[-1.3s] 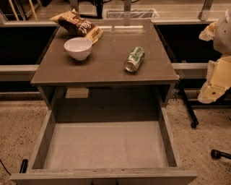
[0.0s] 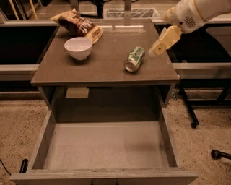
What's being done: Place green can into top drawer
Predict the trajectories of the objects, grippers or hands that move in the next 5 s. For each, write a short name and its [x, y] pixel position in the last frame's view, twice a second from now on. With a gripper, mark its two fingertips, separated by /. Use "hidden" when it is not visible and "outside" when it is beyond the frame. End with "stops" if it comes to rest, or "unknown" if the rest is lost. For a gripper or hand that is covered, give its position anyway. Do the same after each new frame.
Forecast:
green can: [135, 59] [135, 59] [134, 60] [137, 62] [137, 63] [137, 63] [136, 63] [136, 63] [135, 63] [127, 73] [120, 83]
robot gripper with tan fingers: [151, 54]/[163, 18] [133, 64]/[148, 28] [127, 70]/[144, 36] [127, 74]/[141, 45] [128, 73]/[138, 49] [128, 71]/[136, 51] [128, 68]/[134, 54] [128, 68]/[134, 54] [127, 68]/[133, 54] [119, 79]/[123, 64] [112, 91]/[114, 73]

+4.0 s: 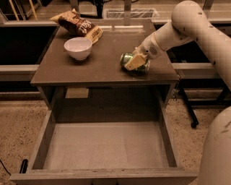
green can: [135, 63] [127, 73] [120, 83] [114, 95] [110, 108] [105, 121] [103, 128] [103, 131] [104, 132] [102, 135] [101, 134]
robot gripper with tan fingers: [127, 68]/[133, 54] [119, 79]/[123, 64] [112, 91]/[114, 73] [106, 103]/[107, 85] [102, 117]/[104, 99] [98, 129]/[99, 112] [97, 136]/[97, 119] [97, 139]/[97, 122] [97, 140]/[97, 122] [101, 147]/[100, 113] [102, 150]/[101, 109]

